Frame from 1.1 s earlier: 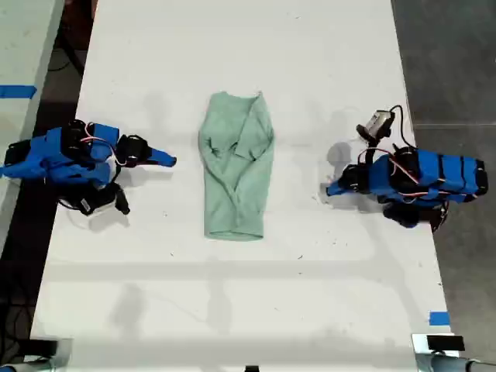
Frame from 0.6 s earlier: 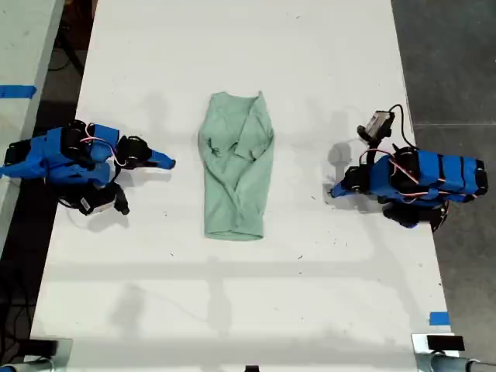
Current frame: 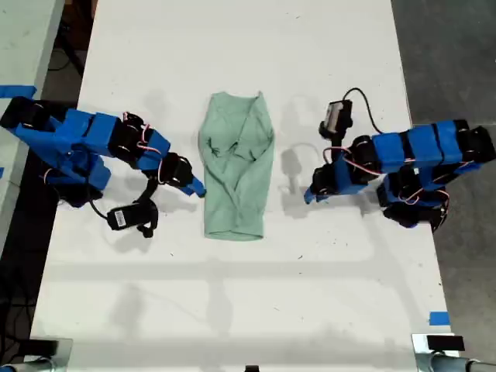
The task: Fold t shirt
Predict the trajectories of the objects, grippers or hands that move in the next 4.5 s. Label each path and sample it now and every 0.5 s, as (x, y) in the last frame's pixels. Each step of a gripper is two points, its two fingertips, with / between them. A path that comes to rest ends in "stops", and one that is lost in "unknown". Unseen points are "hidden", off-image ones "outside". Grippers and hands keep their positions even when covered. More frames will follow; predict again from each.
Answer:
mint green t-shirt: (236, 164) (236, 164) (236, 165) (235, 166) (233, 167) (229, 163) (224, 159) stops
robot's left gripper: (195, 192)/(199, 193) (207, 216)/(215, 219) (211, 224)/(219, 227) (216, 226)/(217, 226) (199, 249)/(199, 250) (199, 213)/(199, 213) (185, 126)/(192, 126) (179, 105)/(192, 102) (166, 151)/(166, 151) (170, 170)/(170, 170)
robot's right gripper: (313, 197)/(318, 198) (266, 219)/(283, 215) (264, 219)/(281, 216) (262, 223)/(266, 223) (263, 248)/(265, 248) (241, 200)/(242, 200) (253, 132)/(259, 133) (277, 125)/(299, 128) (332, 164)/(333, 164) (335, 191)/(335, 191)

